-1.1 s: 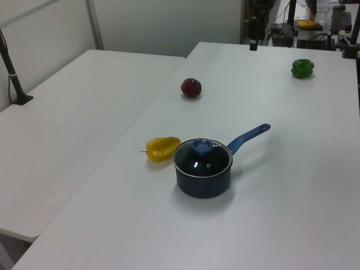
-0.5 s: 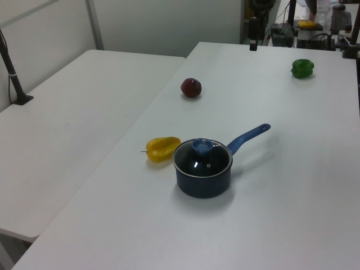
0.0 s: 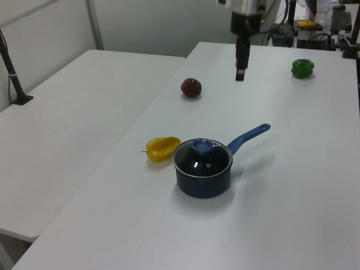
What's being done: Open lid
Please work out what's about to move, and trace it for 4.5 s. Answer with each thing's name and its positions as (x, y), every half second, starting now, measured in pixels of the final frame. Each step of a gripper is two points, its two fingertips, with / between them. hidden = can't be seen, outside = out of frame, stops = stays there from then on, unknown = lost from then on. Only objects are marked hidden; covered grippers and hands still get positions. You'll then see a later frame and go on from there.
glass lid with blue knob: (202, 157) (202, 157) (202, 157) (202, 157) (202, 156) (203, 151) (211, 130) (228, 102) (238, 108) (236, 112)
gripper: (239, 66)/(239, 79) (210, 117)/(215, 135) (202, 136)/(206, 155) (202, 140)/(205, 156) (204, 142)/(204, 156) (205, 139)/(204, 151) (214, 115)/(210, 126) (231, 90)/(225, 98) (242, 99)/(237, 106) (240, 102)/(234, 110)

